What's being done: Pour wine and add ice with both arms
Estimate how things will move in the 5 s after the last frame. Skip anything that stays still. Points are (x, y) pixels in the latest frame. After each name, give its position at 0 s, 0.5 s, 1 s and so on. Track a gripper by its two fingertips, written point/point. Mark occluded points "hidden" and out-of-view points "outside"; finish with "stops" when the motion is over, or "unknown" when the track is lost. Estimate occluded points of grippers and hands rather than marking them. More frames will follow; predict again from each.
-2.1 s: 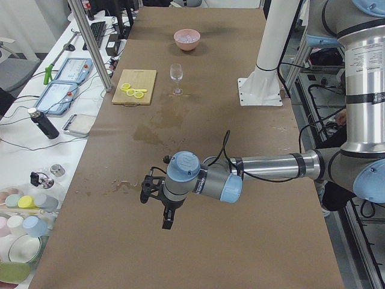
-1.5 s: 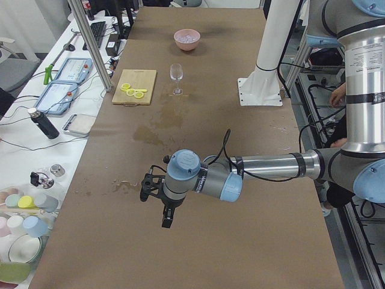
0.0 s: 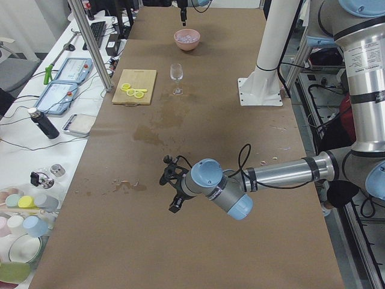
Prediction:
robot's left gripper: (172, 206)/(182, 187) (173, 199)/(184, 181) (175, 193)/(185, 176) (175, 188)/(184, 172) (169, 181)/(178, 166) (169, 176)/(178, 162) (163, 172)/(172, 158) (163, 174)/(171, 161) (164, 173)/(171, 162) (164, 170)/(169, 162) (165, 169)/(168, 163)
robot's right gripper: (184, 26)/(185, 21) (183, 33)/(184, 26) (183, 36)/(184, 29) (185, 39)/(185, 32) (186, 40)/(187, 34) (187, 42)/(187, 35) (188, 43)/(188, 37) stops

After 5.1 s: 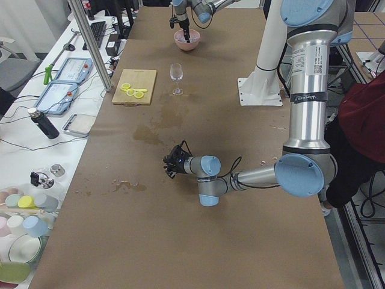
steel jigger: (169, 165) (167, 163) (166, 159) (164, 151) (161, 136) (158, 116) (157, 93) (160, 84) (163, 77) (166, 73) (168, 74)
ice cube: hidden hidden hidden hidden hidden hidden (183, 33) (181, 30) (179, 27) stops
robot's left gripper: (165, 168)/(168, 163) (165, 167)/(167, 163) (165, 163)/(167, 160) (162, 152)/(165, 149) (159, 133)/(161, 130) (153, 111)/(155, 108) (156, 96)/(158, 93) (160, 89)/(162, 86) (164, 83)/(166, 80) (164, 77)/(166, 75) (166, 77)/(169, 76)
robot's right gripper: (189, 44)/(189, 40) (190, 44)/(191, 40) (190, 44)/(191, 41) (190, 44)/(190, 40) (189, 43)/(190, 41) (187, 40)/(187, 38) (184, 36)/(184, 34) (182, 32)/(182, 30) (180, 29)/(180, 27) stops

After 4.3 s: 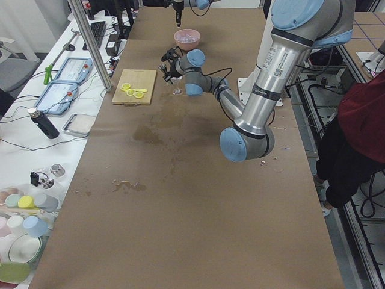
steel jigger: (165, 73) (167, 74) (169, 74) (171, 74) (173, 74) (174, 73) (173, 72) stops

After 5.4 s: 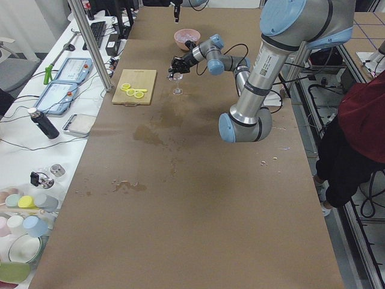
steel jigger: (173, 69) (172, 69) (171, 68) (170, 68) (169, 66) (168, 64) (167, 63) (162, 72) (157, 80) (154, 103) (151, 125)
ice cube: (177, 22) (177, 22) (177, 21) (177, 20) (176, 20) (175, 19) (173, 20) (171, 24) (168, 28) (169, 39) (170, 49)
robot's left gripper: (168, 72)/(171, 74) (167, 71)/(169, 74) (166, 70)/(169, 72) (165, 70)/(167, 72) (164, 66)/(166, 69) (163, 64)/(165, 67) (164, 60)/(166, 63) (159, 68)/(162, 70) (152, 83)/(155, 84) (149, 104)/(152, 104) (146, 128)/(149, 126)
robot's right gripper: (177, 24)/(177, 22) (177, 24)/(178, 22) (177, 24)/(178, 22) (177, 22)/(177, 20) (176, 21)/(176, 20) (175, 21)/(176, 20) (174, 22)/(174, 20) (171, 25)/(172, 23) (168, 30)/(169, 28) (167, 40)/(167, 38) (171, 50)/(170, 48)

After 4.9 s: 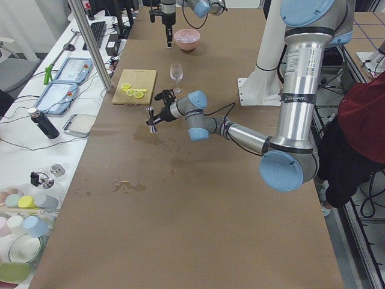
steel jigger: (152, 120) (151, 137) (151, 153) (150, 170) (151, 172) (152, 173) (152, 174) (152, 176) (153, 177) (155, 179) (156, 180)
ice cube: (170, 48) (171, 52) (173, 56) (175, 61) (176, 62) (176, 63) (176, 64) (176, 65) (176, 69) (177, 73) (177, 78)
robot's left gripper: (147, 120)/(150, 119) (141, 145)/(144, 142) (143, 161)/(145, 157) (147, 175)/(149, 172) (150, 177)/(151, 173) (150, 177)/(152, 173) (150, 179)/(152, 175) (151, 180)/(152, 177) stops
robot's right gripper: (169, 48)/(168, 46) (175, 56)/(174, 54) (176, 61)/(175, 58) (175, 63)/(175, 61) (176, 65)/(175, 63) (177, 66)/(176, 63) (176, 66)/(175, 64) (176, 67)/(175, 64) (177, 68)/(175, 62) (169, 57)/(168, 52) (162, 36)/(162, 31)

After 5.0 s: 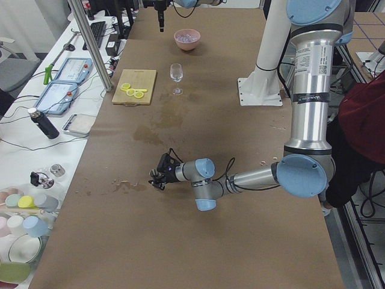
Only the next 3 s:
robot's left gripper: (150, 182)/(153, 175) (150, 186)/(156, 170) (163, 190)/(169, 174) (166, 192)/(171, 173) (162, 189)/(165, 168) (161, 194)/(165, 173) (156, 198)/(161, 177)
robot's right gripper: (162, 36)/(162, 31) (162, 18)/(161, 12) (164, 7)/(164, 1) (172, 6)/(172, 1) (180, 7)/(181, 2) (182, 6)/(183, 1) (183, 5)/(183, 1)

